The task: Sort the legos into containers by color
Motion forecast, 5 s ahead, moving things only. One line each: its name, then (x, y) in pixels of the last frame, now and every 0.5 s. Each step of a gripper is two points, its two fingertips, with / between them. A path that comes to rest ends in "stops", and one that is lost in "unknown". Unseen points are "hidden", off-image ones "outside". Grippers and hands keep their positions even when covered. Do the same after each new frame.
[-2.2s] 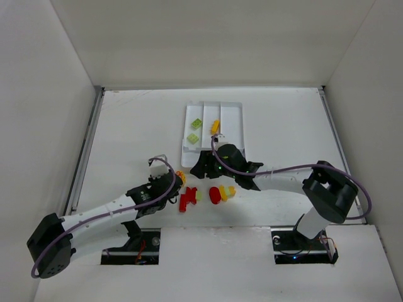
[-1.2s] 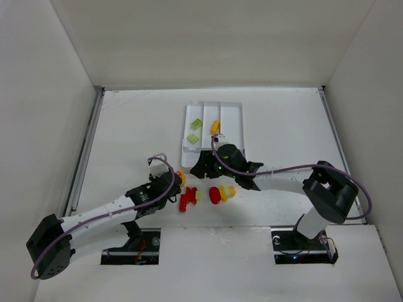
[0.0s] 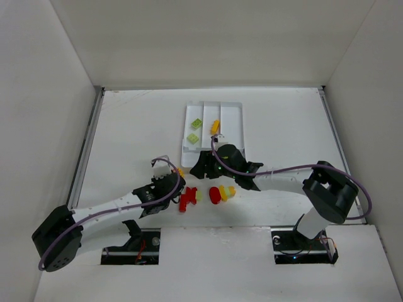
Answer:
orange patterned rounded brick: (179, 176) (185, 173) (196, 169) (199, 167) (201, 166) (208, 162) (220, 154) (225, 151) (224, 153) (218, 147) (211, 133)
purple rounded brick: hidden hidden (191, 170) (191, 169) (193, 168) (200, 164) (211, 157) (212, 165) (214, 177) (225, 177) (225, 177)
lime green square brick: hidden hidden hidden hidden hidden (195, 162) (206, 154) (209, 166) (207, 183) hidden hidden
robot's left gripper: (171, 186)/(176, 185) (179, 181)/(183, 180) (188, 177)/(193, 178) (191, 176)/(196, 176) (191, 176)/(201, 177) (187, 170)/(202, 171) (191, 149)/(200, 144) (206, 145)/(212, 141) (200, 152)/(207, 147) (193, 160)/(202, 157) (194, 170)/(204, 168)
robot's right gripper: (190, 171)/(201, 170) (195, 161)/(206, 163) (193, 163)/(201, 164) (191, 167)/(197, 168) (193, 167)/(196, 167) (201, 161)/(204, 163) (215, 151)/(216, 153) (218, 151)/(219, 154) (218, 152)/(218, 155) (212, 141)/(215, 143) (208, 129)/(219, 133)

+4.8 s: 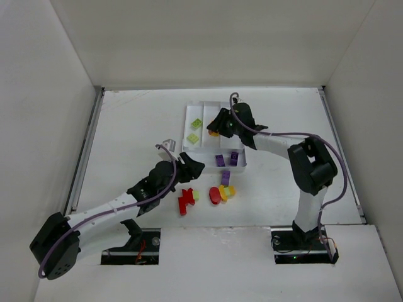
orange patterned rounded brick: (213, 130) (207, 138) stops
purple rounded brick: (225, 177) (225, 177) hidden hidden (221, 157) (202, 149) (200, 149) stops
lime green square brick: hidden hidden hidden (225, 184) (217, 160) (197, 152) (196, 153) stops
robot's left gripper: (193, 166)/(203, 164) (194, 172)/(204, 171) (194, 172)/(205, 171) (193, 169)/(204, 168) (185, 158)/(195, 155) (186, 156)/(192, 150) (191, 154)/(195, 149) (192, 152)/(195, 147) (192, 150)/(194, 146) (194, 152)/(194, 146) (194, 153)/(195, 149)
robot's right gripper: (208, 127)/(214, 130) (224, 140)/(231, 142) (220, 176)/(235, 175) (222, 176)/(229, 175) (219, 155)/(224, 156) (202, 147)/(204, 150) (201, 146)/(201, 150) stops

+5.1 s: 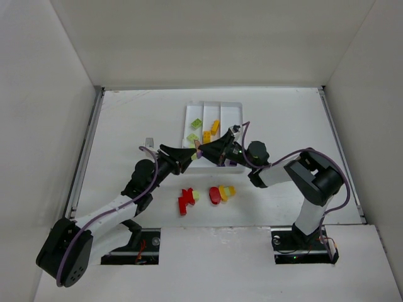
purple rounded brick: (198, 149) (206, 149) (213, 150) (214, 154) hidden (208, 158) stops
lime green square brick: (193, 155) (194, 150) (194, 143) (193, 131) hidden hidden hidden hidden (196, 110) stops
robot's left gripper: (194, 153)/(195, 149) (193, 154)/(194, 150) (192, 144)/(196, 140) (190, 135)/(196, 132) (191, 130)/(198, 128) (194, 122)/(201, 121) (191, 113)/(204, 112) (187, 128)/(199, 127) (160, 165)/(171, 162) (158, 178)/(169, 174) (171, 200)/(182, 196)
robot's right gripper: (199, 146)/(198, 150) (213, 143)/(213, 147) (208, 150)/(213, 152) (213, 157)/(220, 157) (207, 157)/(219, 157) (222, 160)/(231, 159) (224, 164)/(237, 164) (211, 196)/(217, 194) (189, 209)/(204, 200) (184, 200)/(202, 191) (198, 185)/(206, 183)

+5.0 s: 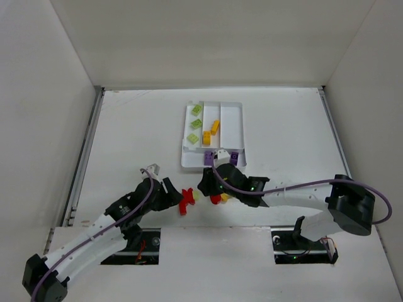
red rectangular brick: (182, 206) (182, 204) (183, 203) (188, 193) (193, 186) (195, 186) (197, 183) (201, 177) (206, 171) (208, 168) (209, 168)
red flower-shaped brick: (188, 196) (189, 196) (189, 196) (195, 185) (201, 177) (202, 178) (205, 176) (209, 170) (214, 163) (217, 159) (218, 159)
pale green small brick: (196, 195) (196, 195) (197, 195) (203, 185) (207, 178) hidden hidden hidden hidden (225, 162) (226, 162)
robot's left gripper: (171, 200)/(182, 196) (176, 208)/(187, 208) (178, 204)/(185, 204) (184, 194)/(189, 194) (191, 187)/(196, 186) (192, 187)/(198, 187) (190, 182)/(203, 182) (194, 167)/(203, 163) (203, 161)/(208, 158) (204, 162)/(208, 159) (206, 163)/(209, 161)
robot's right gripper: (198, 185)/(206, 183) (200, 188)/(209, 185) (196, 188)/(210, 184) (199, 180)/(214, 177) (201, 174)/(213, 174) (201, 176)/(206, 177) (204, 172)/(208, 173) (211, 159)/(213, 161) (218, 158)/(219, 160) stops

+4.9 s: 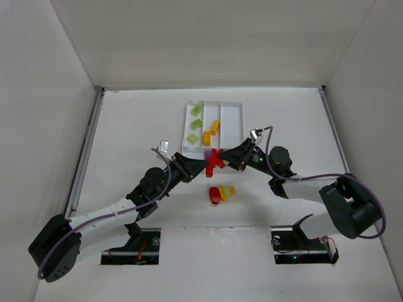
red rectangular brick: (209, 167) (211, 170) (214, 170) (215, 169) (212, 166) (214, 148) (230, 125) (237, 122) (237, 129) stops
red flower-shaped brick: (217, 159) (219, 163) (222, 162) (223, 161) (223, 160) (233, 156) (244, 154) (248, 156) (243, 159) (224, 155) (212, 152)
pale green small brick: (226, 161) (229, 165) (231, 164) (232, 163) (233, 162) (241, 159) (246, 157) hidden (249, 162) (232, 157) (221, 155)
robot's left gripper: (205, 162)/(208, 161) (207, 164)/(210, 163) (206, 163)/(210, 160) (210, 166)/(216, 163) (212, 164)/(215, 162) (207, 155)/(210, 153) (231, 115)/(236, 112) (230, 123)/(239, 120) (218, 130)/(228, 126) (206, 158)/(214, 155) (203, 157)/(209, 153)
robot's right gripper: (217, 155)/(217, 158) (216, 157)/(216, 160) (219, 155)/(219, 157) (219, 154)/(219, 157) (218, 153)/(218, 156) (226, 151)/(225, 155) (242, 146)/(243, 148) (248, 152)/(251, 154) (243, 154)/(246, 157) (218, 146)/(219, 149) (208, 145)/(208, 149)

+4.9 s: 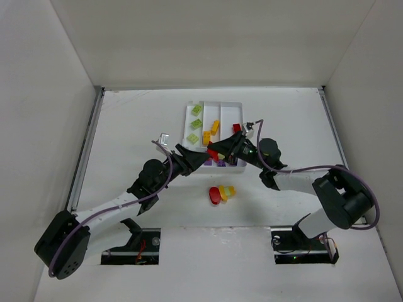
red flower-shaped brick: (213, 152) (210, 153) (210, 153) (207, 152) (204, 151) (201, 150) (200, 149) (197, 148) (186, 145) (178, 145) (179, 147)
pale green small brick: (221, 155) (219, 156) (217, 157) (215, 155) (212, 154) (209, 152) (207, 151) (209, 150) (210, 146) (200, 134) (196, 125)
robot's left gripper: (203, 158)/(209, 154) (205, 157)/(211, 154) (207, 156)/(211, 153) (207, 155)/(211, 153) (201, 152)/(204, 150) (198, 152)/(200, 149) (199, 151)/(199, 148) (198, 151)/(198, 147) (184, 148)/(183, 144) (176, 147)/(178, 144) (177, 150)/(178, 146)
robot's right gripper: (208, 145)/(209, 149) (205, 146)/(205, 150) (204, 148)/(203, 151) (204, 145)/(203, 151) (208, 145)/(207, 154) (209, 146)/(209, 152) (208, 147)/(208, 151) (207, 147)/(208, 150) (212, 144)/(213, 147) (199, 129)/(202, 132) (197, 122)/(202, 125)

